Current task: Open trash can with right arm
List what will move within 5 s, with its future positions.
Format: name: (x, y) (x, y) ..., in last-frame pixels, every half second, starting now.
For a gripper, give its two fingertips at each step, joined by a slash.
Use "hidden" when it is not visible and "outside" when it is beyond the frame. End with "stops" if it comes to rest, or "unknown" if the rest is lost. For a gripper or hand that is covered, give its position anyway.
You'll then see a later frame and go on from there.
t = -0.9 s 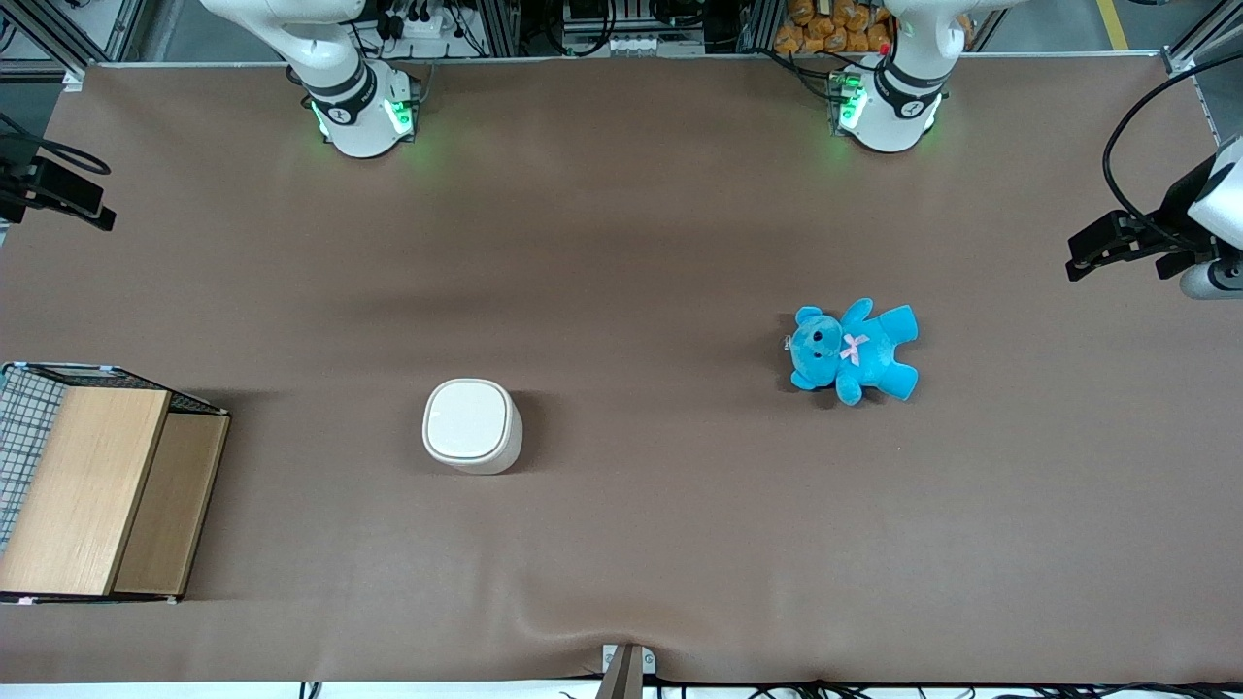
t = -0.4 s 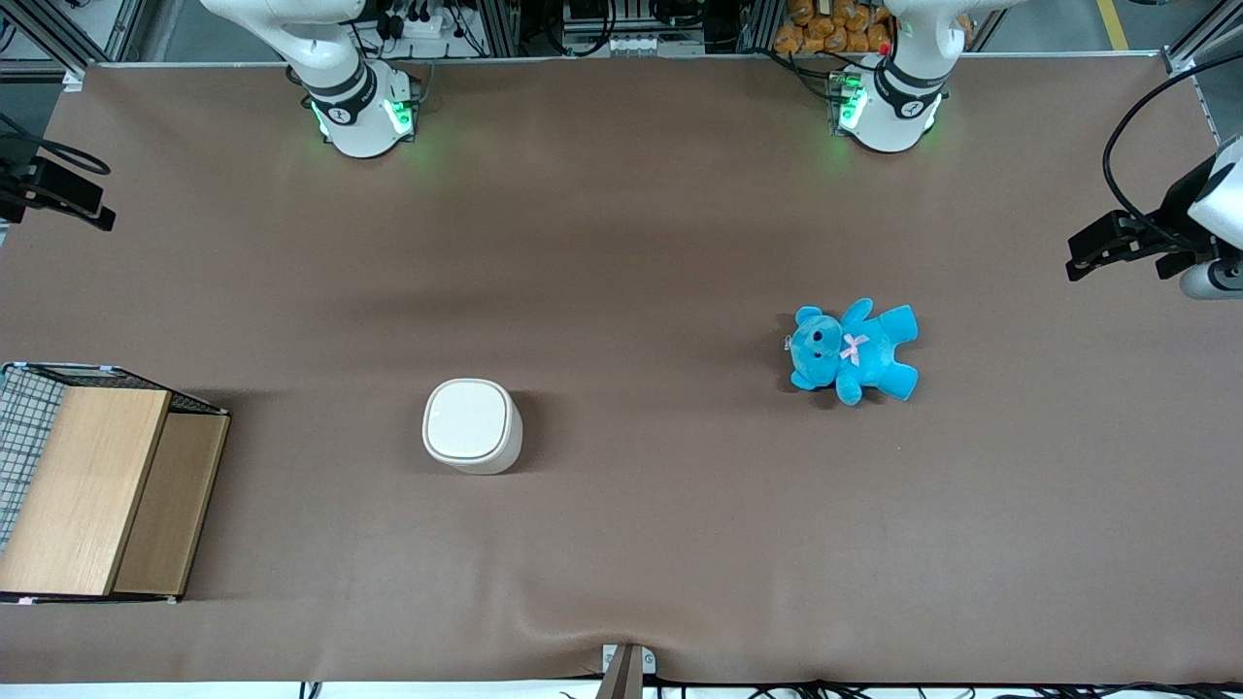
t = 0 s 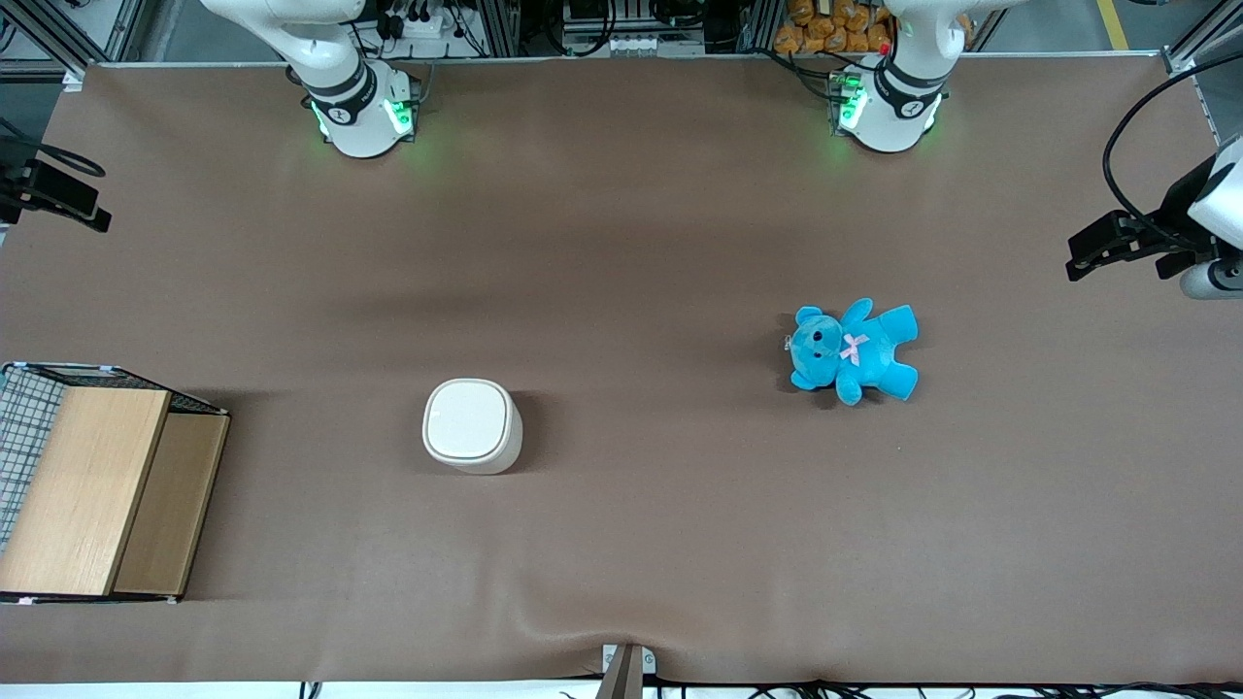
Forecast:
gripper: (22, 216)/(105, 223) (37, 222)/(118, 228) (160, 273)/(234, 266) (244, 332)/(311, 322) (324, 383)/(372, 374) (395, 399)/(397, 398) (427, 410)/(427, 410) (439, 407)/(440, 407) (442, 408)/(443, 408) (444, 409)/(444, 409) (434, 404)/(435, 404)

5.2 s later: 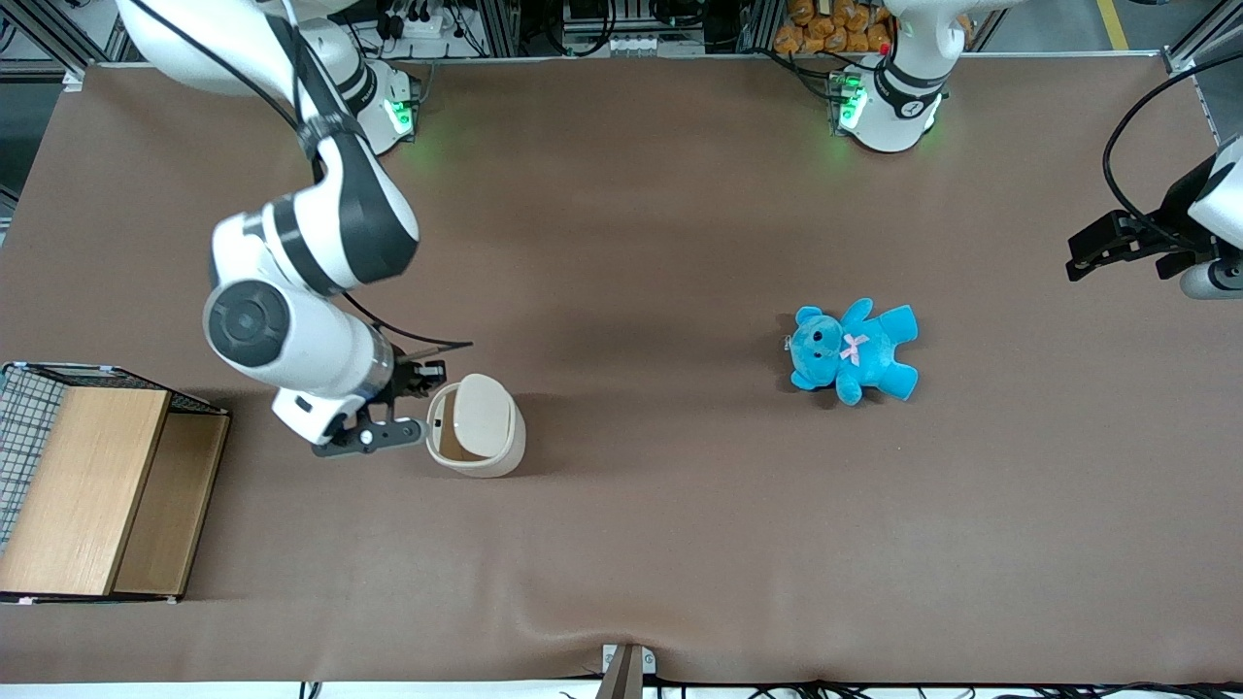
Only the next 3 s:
gripper: (423, 391)/(424, 391) (335, 388)/(343, 387) (187, 373)/(247, 372) (58, 266)/(136, 267) (50, 225)/(130, 228) (45, 216)/(126, 220) (45, 216)/(126, 220)

